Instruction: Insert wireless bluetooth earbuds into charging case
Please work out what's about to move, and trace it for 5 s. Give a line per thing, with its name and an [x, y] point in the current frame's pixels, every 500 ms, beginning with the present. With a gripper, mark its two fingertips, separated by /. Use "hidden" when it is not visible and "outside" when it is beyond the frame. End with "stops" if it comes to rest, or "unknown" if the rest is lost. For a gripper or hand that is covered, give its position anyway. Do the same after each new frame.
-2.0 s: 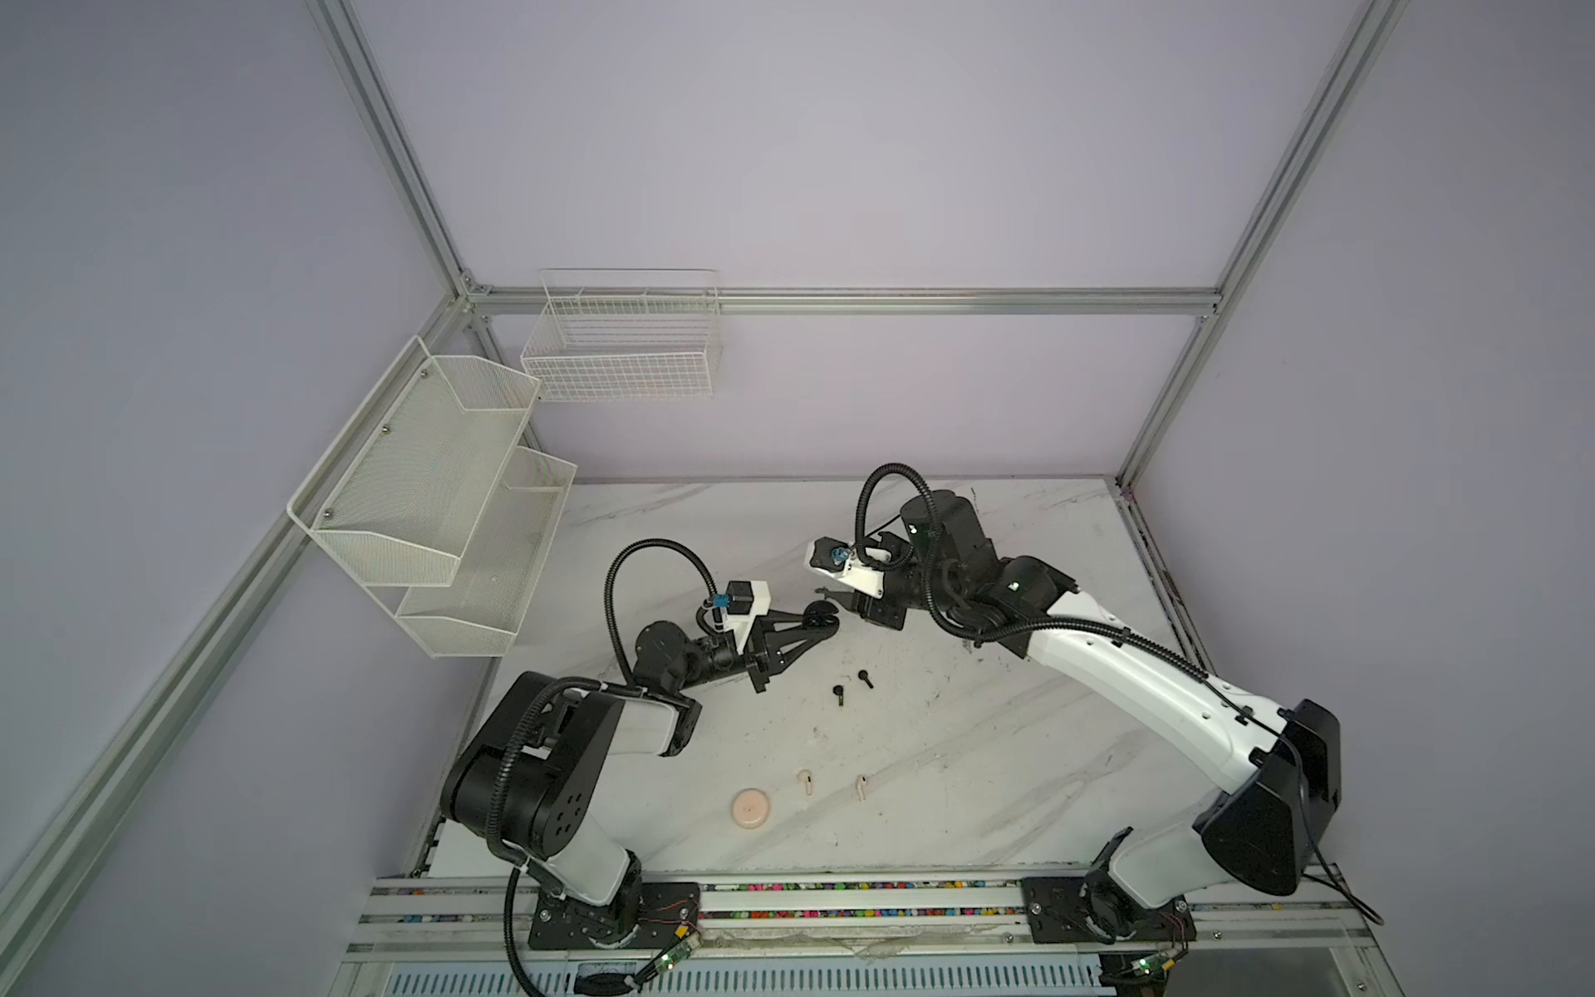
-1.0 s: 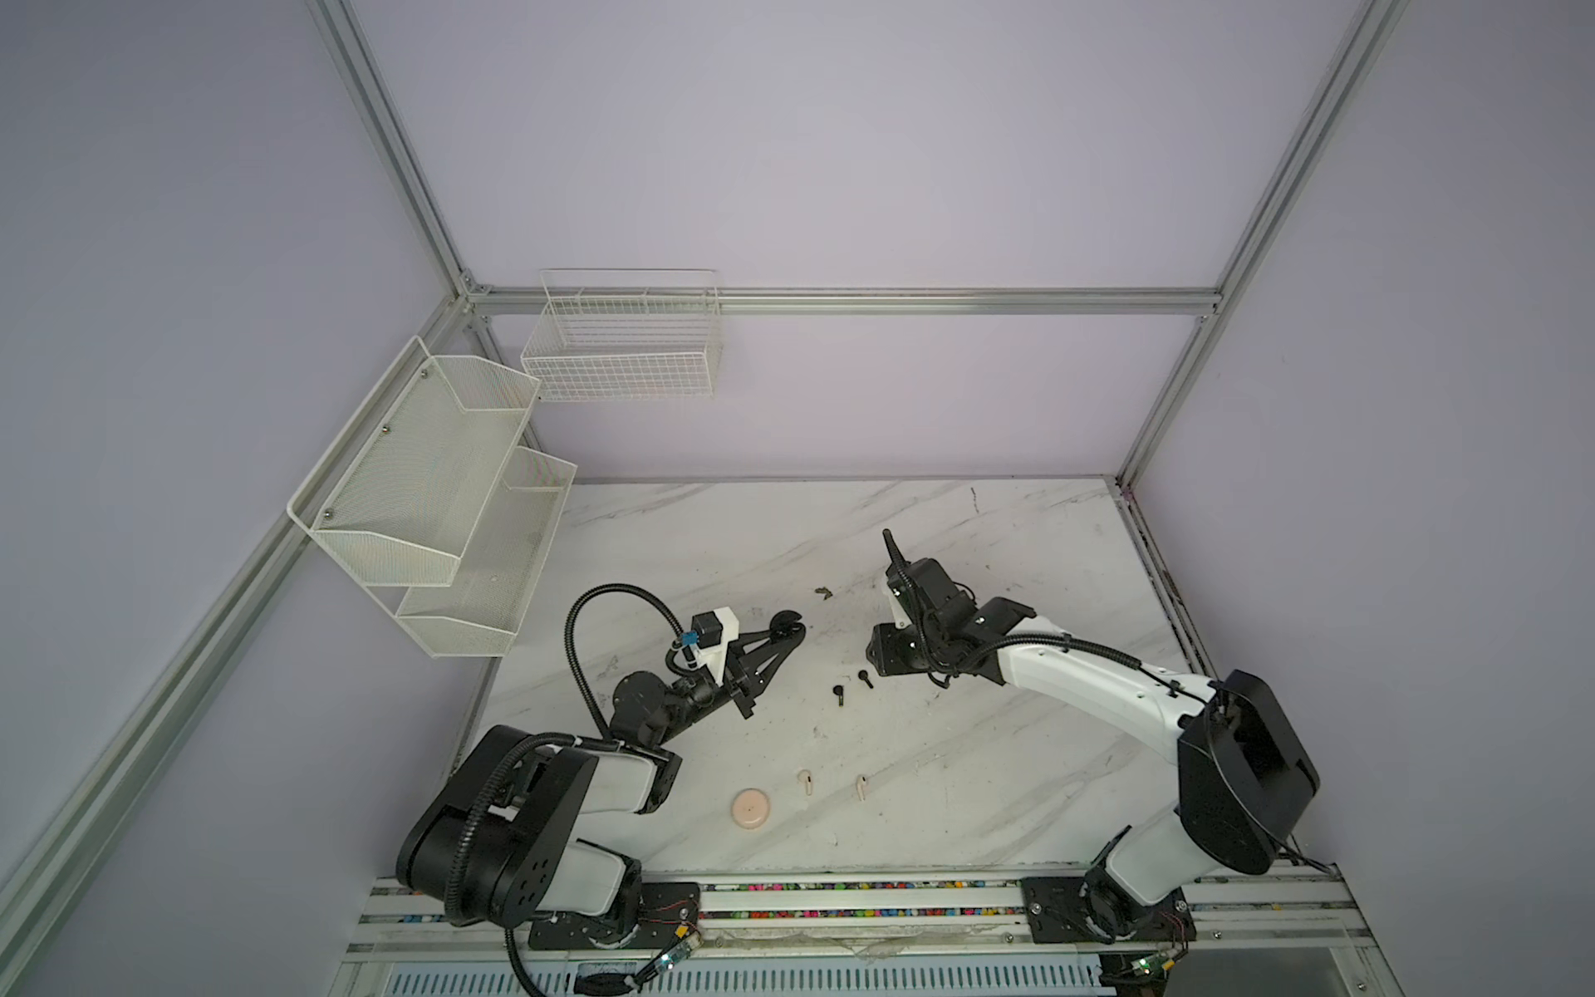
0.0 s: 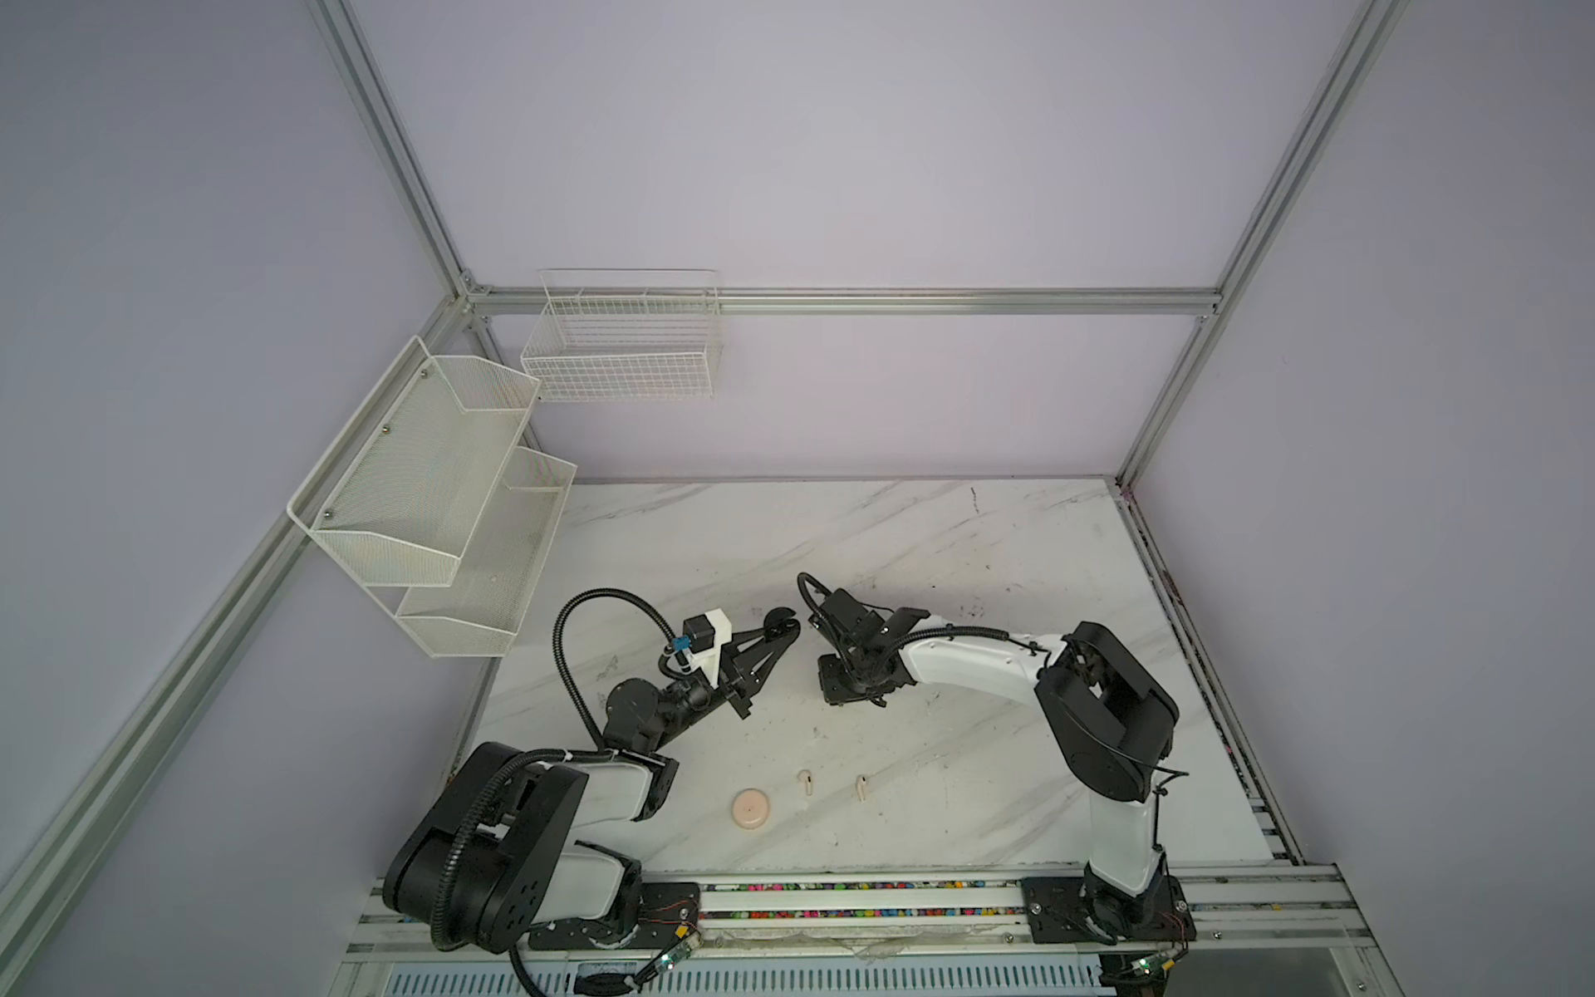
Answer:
robot's right gripper: [825, 689]/[844, 684] [827, 690]/[841, 686] [827, 689]/[839, 685] [829, 689]/[840, 685] [829, 688]/[840, 685] [831, 686]/[841, 683] [838, 677]/[848, 674] [851, 604]/[862, 602] [834, 556]/[843, 553] [796, 567]/[805, 562] [788, 581]/[796, 577]

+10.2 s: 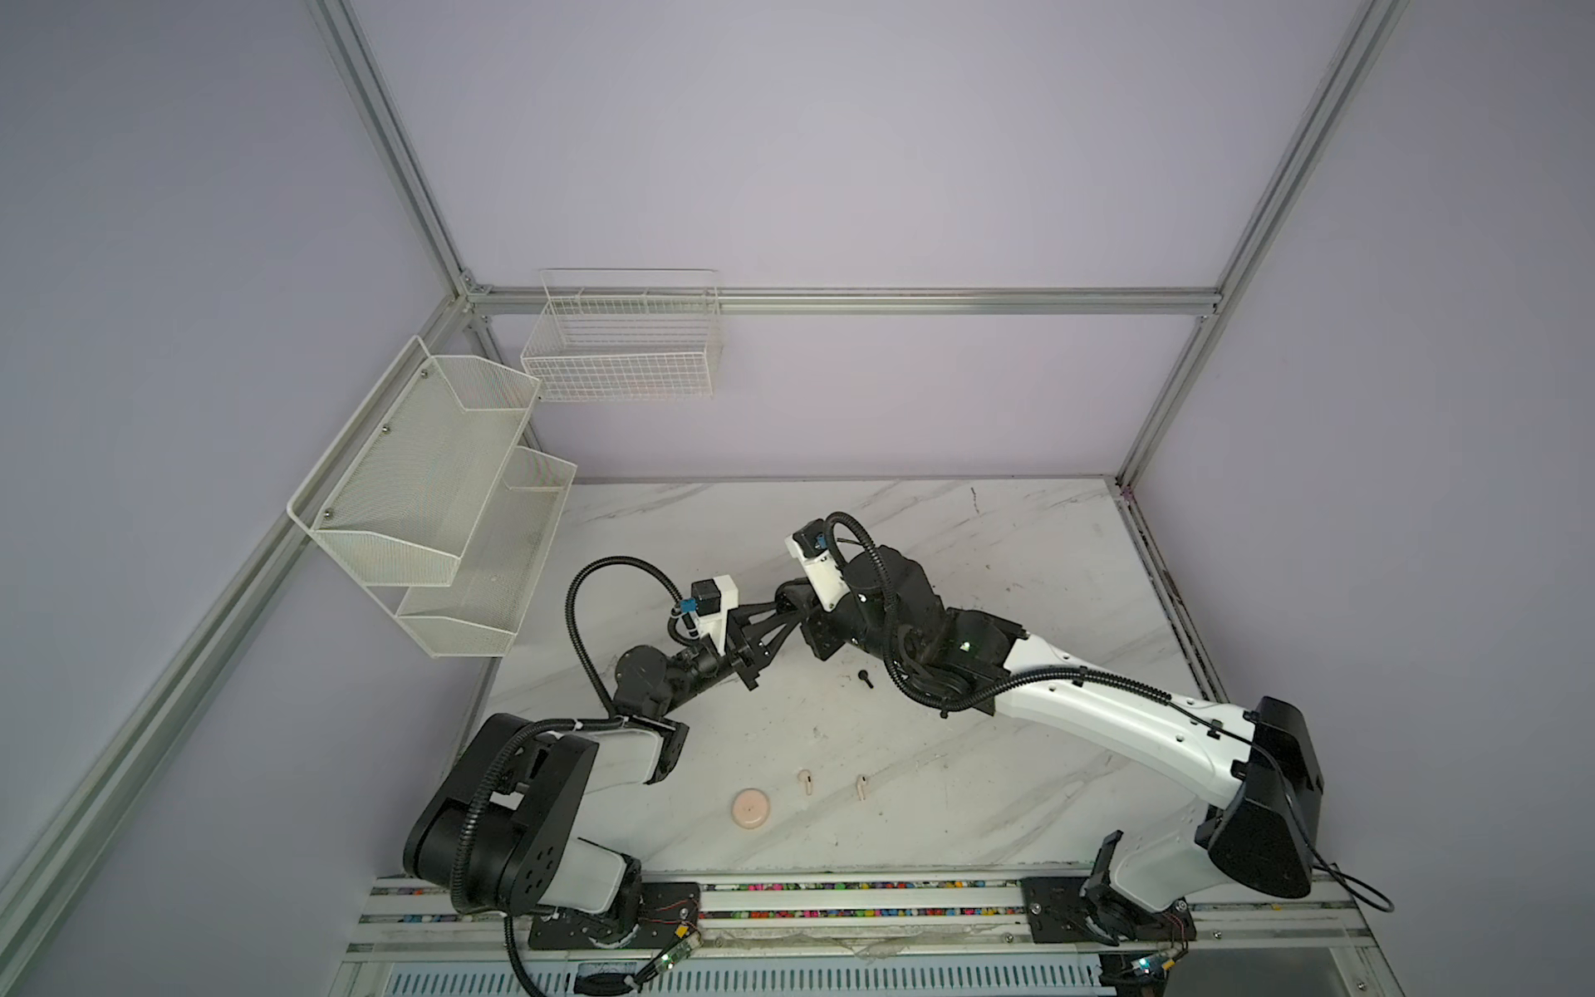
black round charging case: [790, 596] [789, 595] [788, 594] [789, 594] [791, 596] [793, 598] [793, 600] [793, 601] [801, 609] [818, 626] [819, 626]
robot's left gripper: [792, 605]/[798, 614] [791, 603]/[797, 613] [790, 601]/[796, 611] [790, 601]/[796, 611] [793, 605]/[799, 615] [795, 607]/[801, 618] [795, 608]/[801, 618] [795, 608]/[801, 618] [801, 618]/[806, 628] [818, 633]/[822, 647] [819, 635]/[823, 649]
robot's right gripper: [787, 588]/[792, 584] [784, 590]/[788, 585] [778, 599]/[795, 581] [784, 577]/[806, 558] [805, 579]/[812, 572] [772, 607]/[774, 604] [776, 601]/[777, 600] [778, 609]/[778, 609] [799, 575]/[817, 554] [835, 582]/[867, 548] [822, 625]/[854, 589]

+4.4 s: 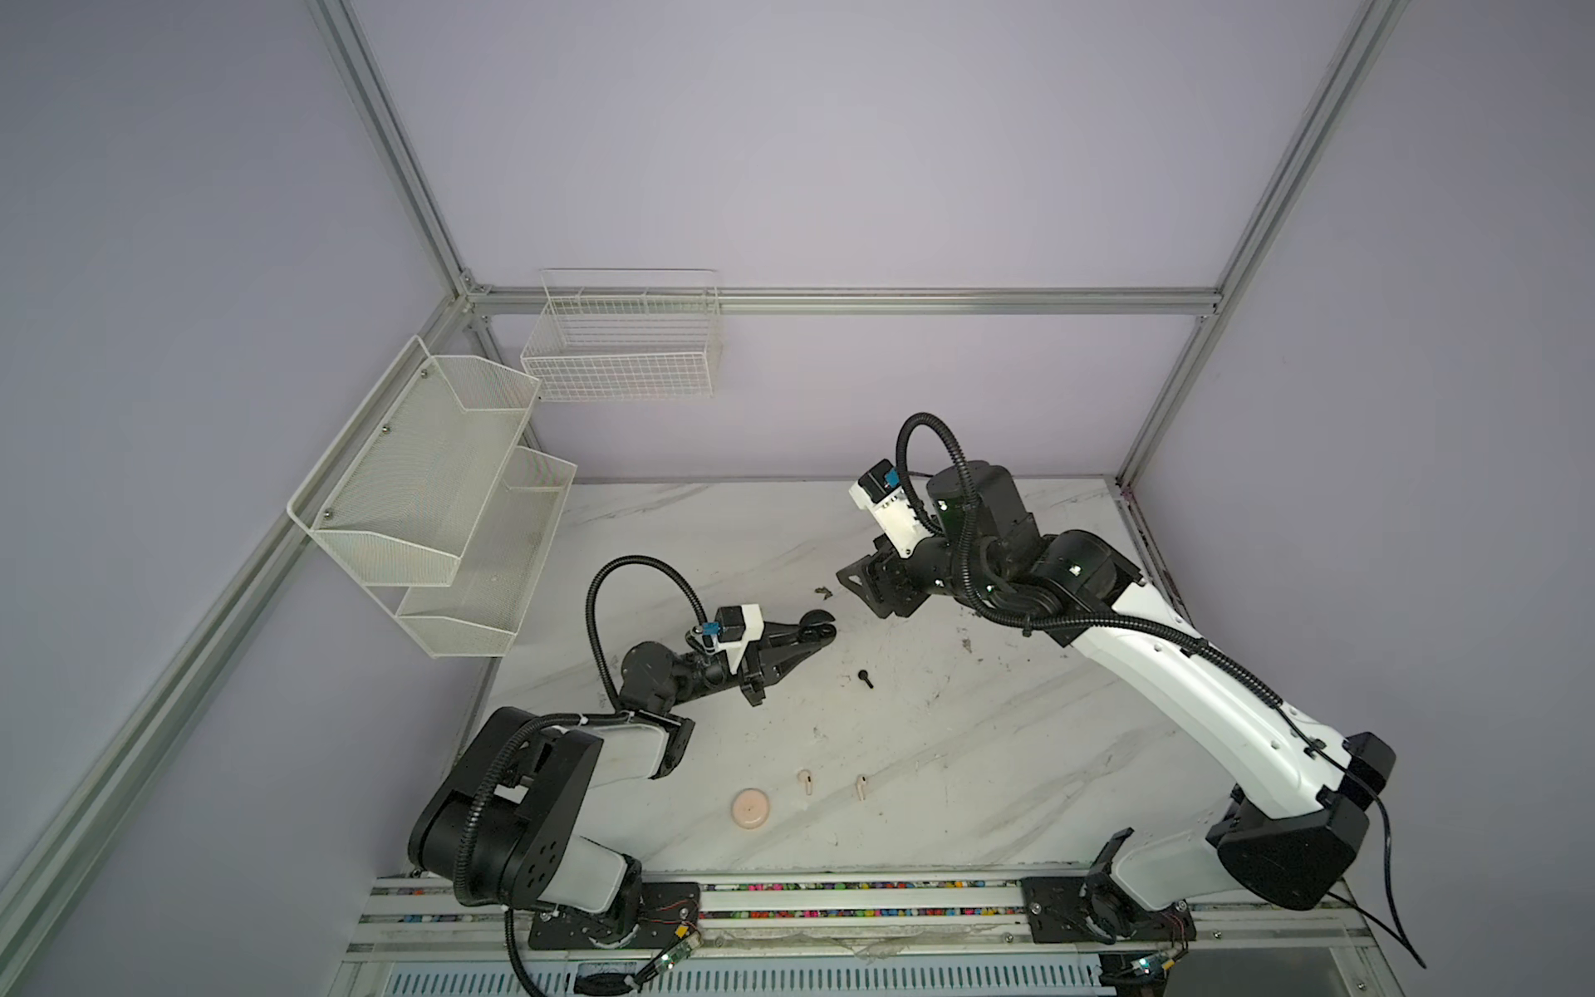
robot's right gripper: [837, 576]/[871, 541] [822, 618]/[854, 581] [885, 625]/[915, 607] [874, 670]/[897, 660] [865, 684]/[887, 673] [859, 691]/[878, 682] [856, 693]/[874, 684] [852, 693]/[867, 686] [856, 659]/[877, 653] [850, 675]/[870, 667] [851, 676]/[866, 670]

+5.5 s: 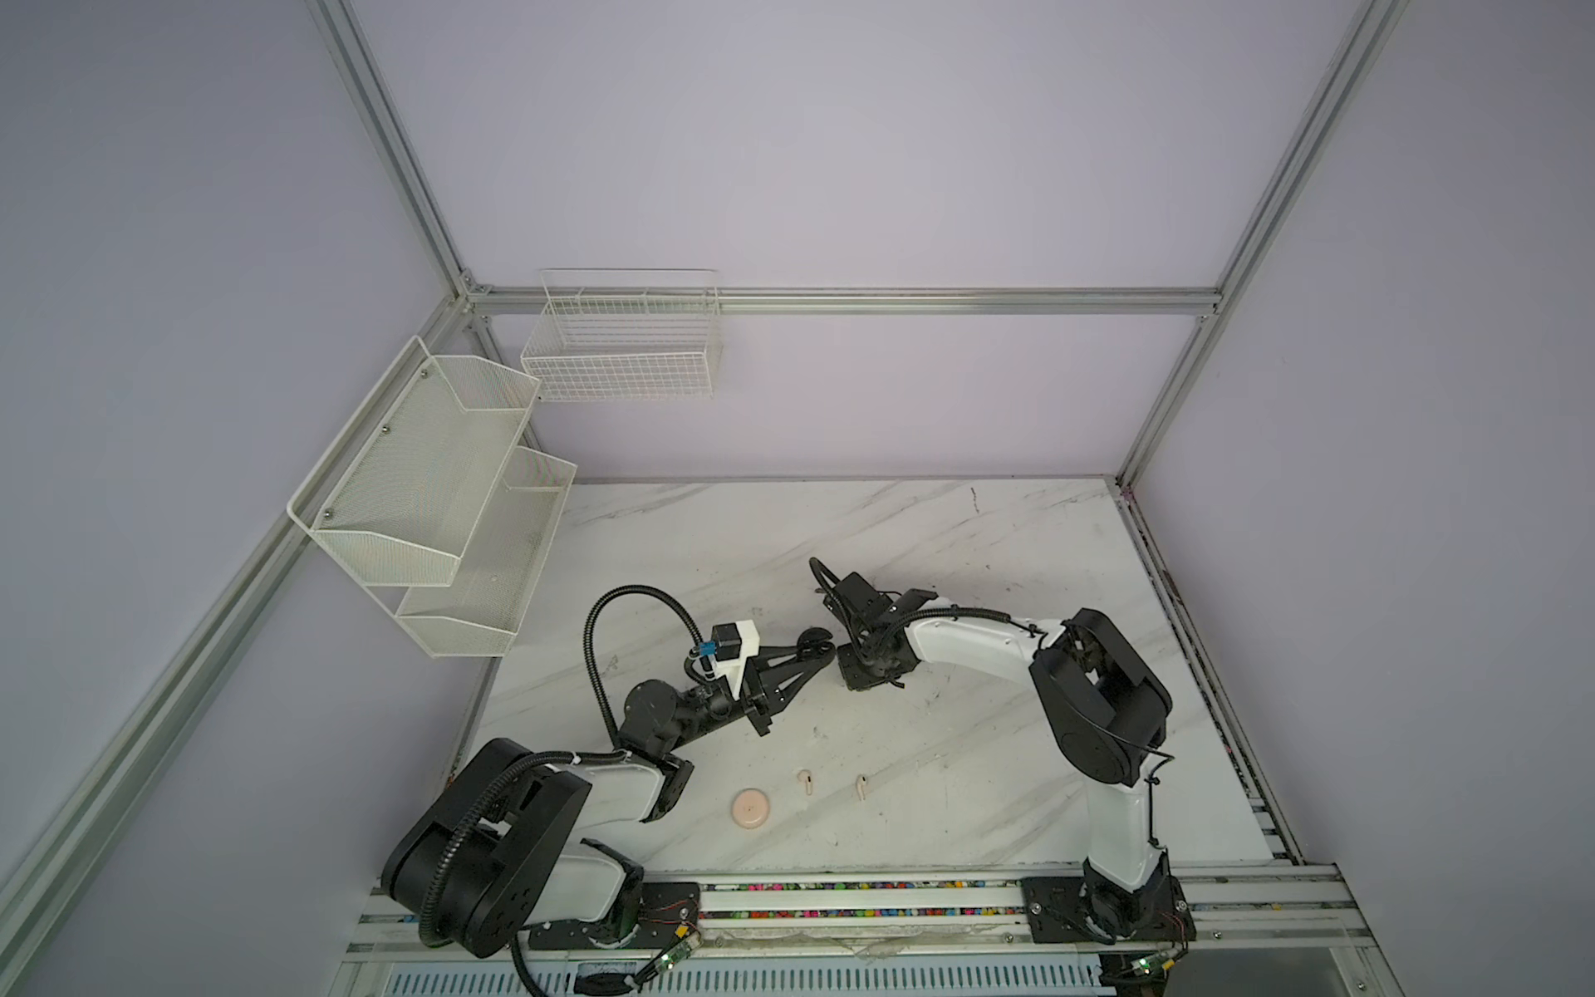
black round charging case: [815, 643] [813, 641] [809, 635] [814, 612] [825, 576] [835, 556] stops
black earbud: [817, 646] [815, 643] [812, 638] [817, 613] [827, 576] [837, 556] stops
robot's left gripper: [813, 651]/[819, 663] [813, 650]/[819, 662] [810, 645]/[816, 655] [812, 628]/[818, 637] [826, 582]/[833, 591] [834, 564]/[840, 574] stops
robot's right gripper: [853, 676]/[864, 671] [856, 673]/[866, 669] [860, 663]/[871, 660] [869, 584]/[880, 582] [872, 519]/[882, 517] [855, 524]/[865, 521] [839, 529]/[849, 526] [836, 537]/[845, 534] stops

